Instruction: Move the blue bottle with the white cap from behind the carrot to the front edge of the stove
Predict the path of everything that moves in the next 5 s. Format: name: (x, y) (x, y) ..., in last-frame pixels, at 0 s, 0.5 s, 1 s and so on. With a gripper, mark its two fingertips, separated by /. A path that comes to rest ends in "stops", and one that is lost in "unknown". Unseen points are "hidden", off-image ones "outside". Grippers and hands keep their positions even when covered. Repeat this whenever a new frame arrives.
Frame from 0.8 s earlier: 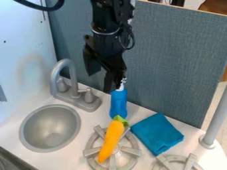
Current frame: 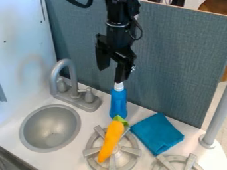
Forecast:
blue bottle with white cap: (119, 100) (119, 100) (119, 100) (119, 100) (119, 100) (118, 101) (116, 102) (119, 94) (124, 108) (134, 123) (138, 136)
orange toy carrot: (112, 139) (112, 139) (112, 139) (112, 139) (112, 139) (112, 139) (112, 140) (114, 140) (116, 140) (114, 142) (114, 143)
black robot gripper: (101, 70)/(118, 83) (105, 67)/(123, 78) (104, 76)/(123, 84) (104, 83)/(124, 89) (107, 84)/(126, 90) (111, 82)/(125, 87) (112, 84)/(122, 88) (114, 74)/(124, 77) (118, 91)/(127, 96) (127, 106)/(137, 112) (132, 116)/(142, 123)

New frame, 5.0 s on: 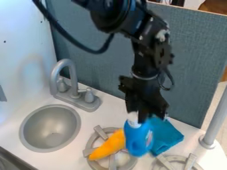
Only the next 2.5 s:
blue bottle with white cap: (138, 136) (133, 155) (133, 161) (134, 167) (136, 167) (139, 166)
black robot gripper: (132, 116)/(142, 123) (129, 138)/(139, 146) (130, 148)/(140, 156) (131, 158)/(141, 167) (135, 156)/(146, 167) (139, 152)/(151, 166)

